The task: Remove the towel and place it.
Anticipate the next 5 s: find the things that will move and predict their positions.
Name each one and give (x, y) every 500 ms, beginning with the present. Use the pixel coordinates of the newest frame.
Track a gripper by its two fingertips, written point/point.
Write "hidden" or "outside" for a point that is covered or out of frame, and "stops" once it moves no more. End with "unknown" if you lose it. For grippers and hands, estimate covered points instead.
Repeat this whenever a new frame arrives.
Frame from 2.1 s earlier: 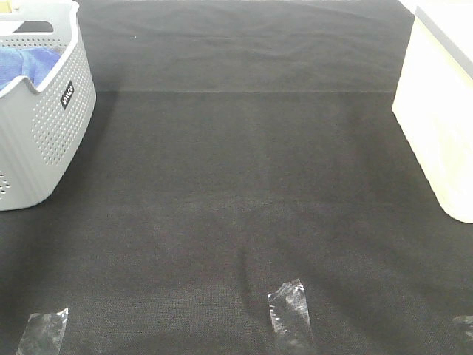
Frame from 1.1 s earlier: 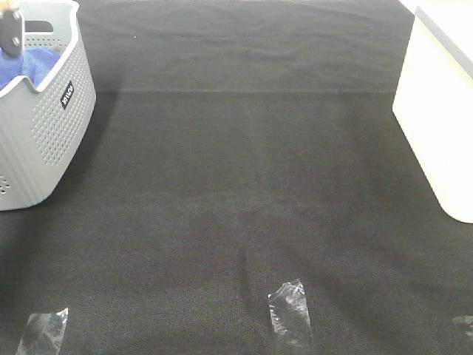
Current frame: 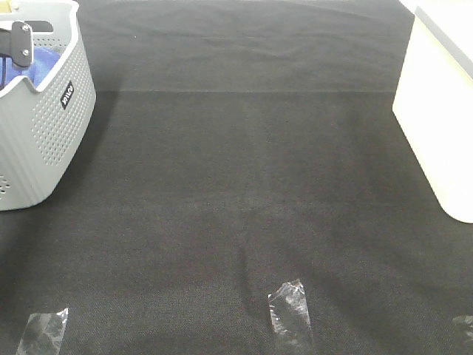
blue towel: (24, 68) (23, 63) (21, 50) (38, 43) (85, 50) (113, 55) (120, 57) (126, 56) (132, 55) (139, 47) (125, 33)
right gripper: outside outside outside outside outside (292, 102)/(327, 70) (211, 93)/(240, 63) (201, 93)/(219, 75) (192, 93)/(198, 87) (229, 49)/(234, 43) outside

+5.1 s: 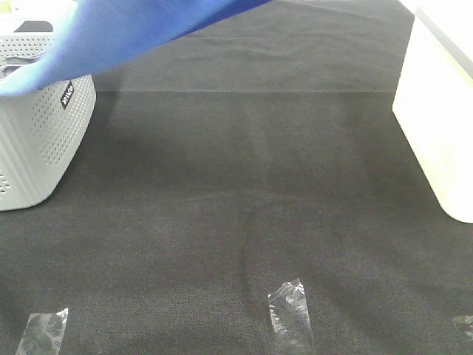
blue towel: (122, 31) (239, 75) (242, 71) (216, 60) (219, 53) (231, 52) (242, 50) (234, 59) (226, 69) (227, 96) (245, 154)

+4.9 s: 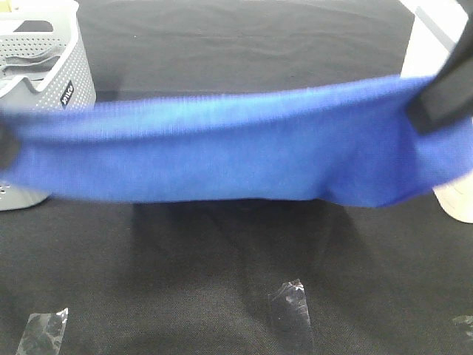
blue towel: (244, 148) (242, 198) (233, 243) (233, 251) stops
left gripper: (12, 152)/(15, 144) (9, 265)/(14, 257) (10, 349)/(15, 344) outside outside outside outside outside outside (118, 140)/(165, 142) (121, 139)/(164, 137)
right gripper: (414, 118)/(411, 109) (442, 178)/(438, 167) (449, 278)/(447, 272) (441, 351)/(446, 352) outside outside outside outside (355, 265)/(400, 265) (354, 139)/(399, 145) (336, 107)/(376, 114)

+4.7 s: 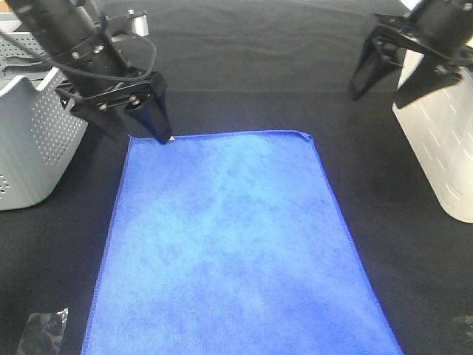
blue towel: (233, 251) (233, 251) (233, 251) (233, 251) (233, 251) (233, 251) (233, 252) (235, 252) (235, 252) (236, 252) (239, 242)
left gripper: (118, 140)/(165, 142) (122, 139)/(163, 135) (119, 140)/(157, 131) (103, 147)/(141, 138) (107, 155)/(142, 146) (111, 155)/(146, 147) (128, 152)/(165, 147) (151, 151)/(188, 148) (159, 152)/(184, 151) (163, 154)/(174, 155) (168, 124)/(172, 125)
right gripper: (354, 98)/(399, 105) (326, 111)/(365, 118) (304, 126)/(337, 131) (298, 139)/(329, 144) (297, 140)/(328, 144) (299, 139)/(329, 141) (296, 140)/(326, 140) (273, 140)/(305, 134) (278, 139)/(300, 134) (289, 139)/(298, 136) (296, 107)/(301, 105)

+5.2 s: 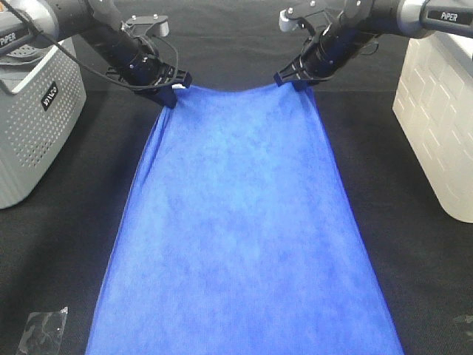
blue towel: (240, 235) (243, 218) (241, 213) (241, 220) (241, 227) (240, 230) stops
left gripper: (169, 106)/(174, 106) (169, 73)/(174, 72) (168, 65)/(172, 63) (170, 82)/(174, 80) (169, 94)/(173, 92) (169, 98)/(177, 94) (171, 93)/(188, 87) (173, 76)/(186, 68) (174, 78)/(188, 70) (177, 85)/(191, 79) (179, 92)/(194, 89)
right gripper: (297, 88)/(302, 87) (299, 55)/(304, 54) (299, 49)/(304, 47) (296, 68)/(302, 66) (294, 85)/(299, 83) (290, 86)/(297, 88) (281, 77)/(293, 87) (282, 68)/(294, 79) (282, 95)/(293, 107) (286, 97)/(303, 102) (290, 100)/(313, 96)

